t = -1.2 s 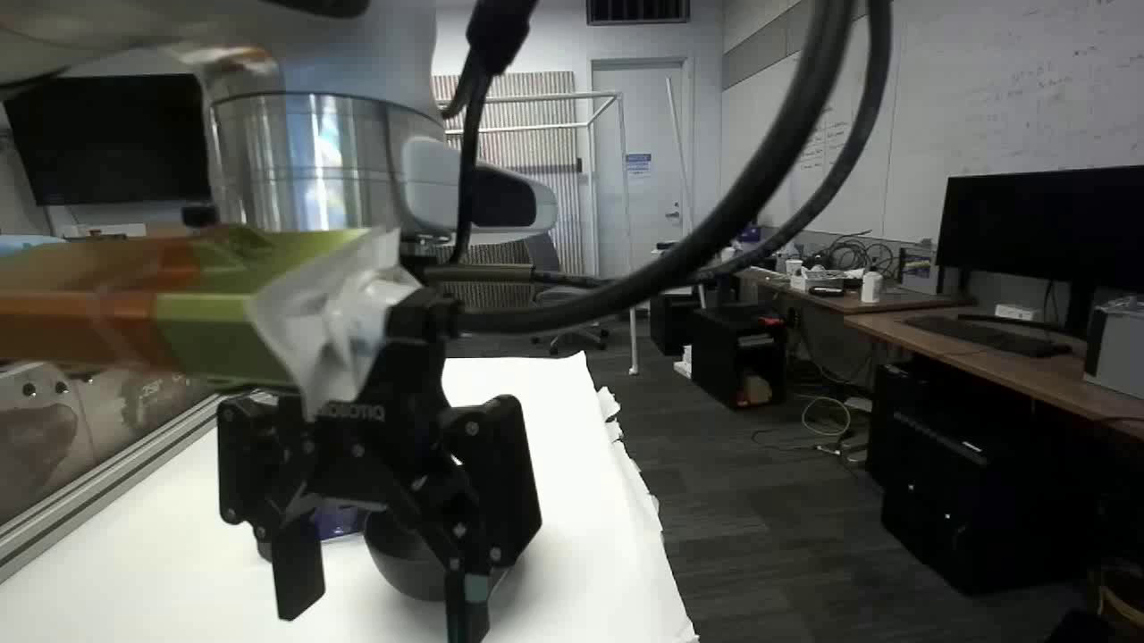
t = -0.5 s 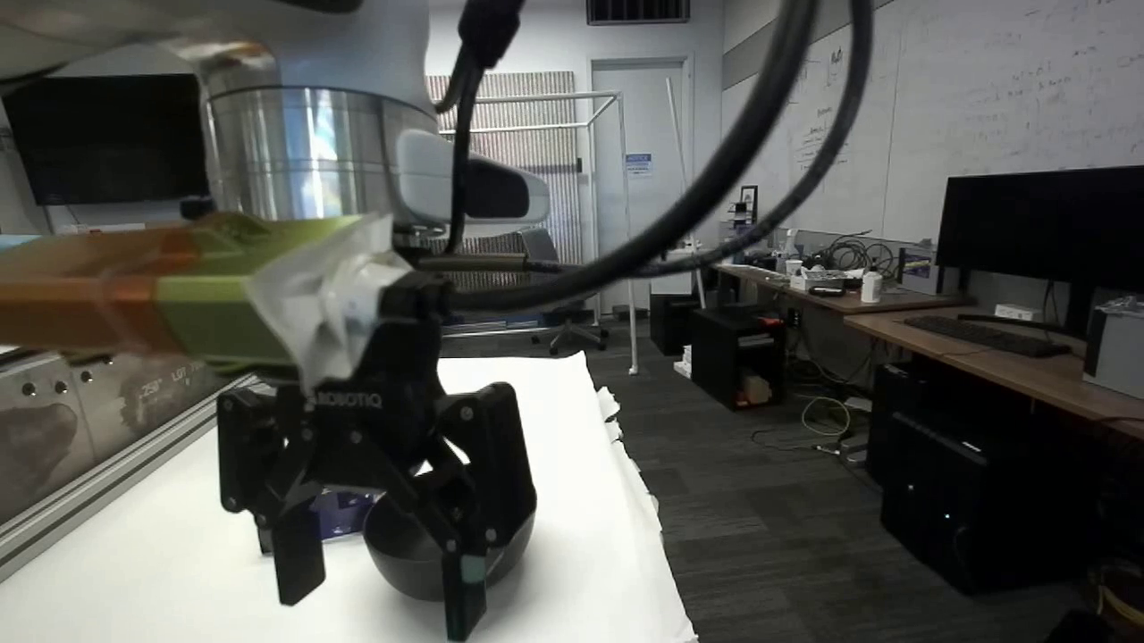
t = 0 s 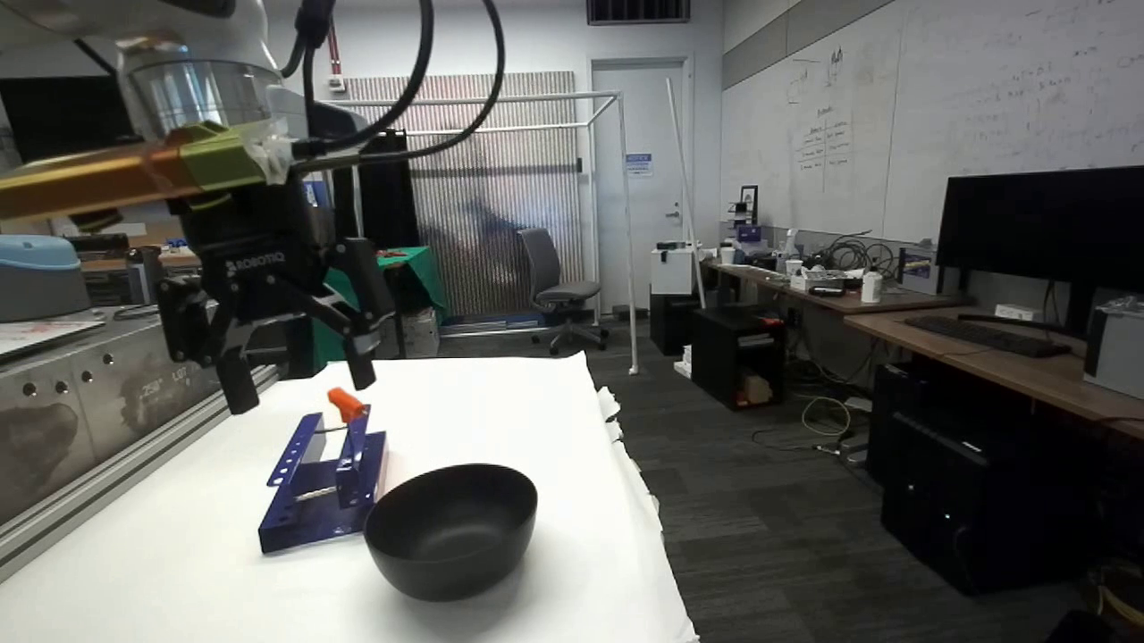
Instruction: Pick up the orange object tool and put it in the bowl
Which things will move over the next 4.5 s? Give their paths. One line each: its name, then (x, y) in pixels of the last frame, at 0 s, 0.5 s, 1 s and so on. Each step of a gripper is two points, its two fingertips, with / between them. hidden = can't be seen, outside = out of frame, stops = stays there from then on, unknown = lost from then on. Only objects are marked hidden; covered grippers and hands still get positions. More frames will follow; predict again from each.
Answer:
orange-handled hex key: (350, 420) (350, 420) (350, 420) (350, 420) (352, 419) (349, 353) (385, 348) (408, 424) (408, 501) (417, 522)
gripper: (365, 388)/(253, 411) (349, 368)/(258, 391) (369, 374)/(289, 394) (383, 387)/(308, 406) (371, 410)/(339, 418) (359, 357)/(341, 362) (393, 276)/(375, 285) (417, 416)/(399, 429) (407, 471)/(371, 493) (407, 444)/(328, 474)

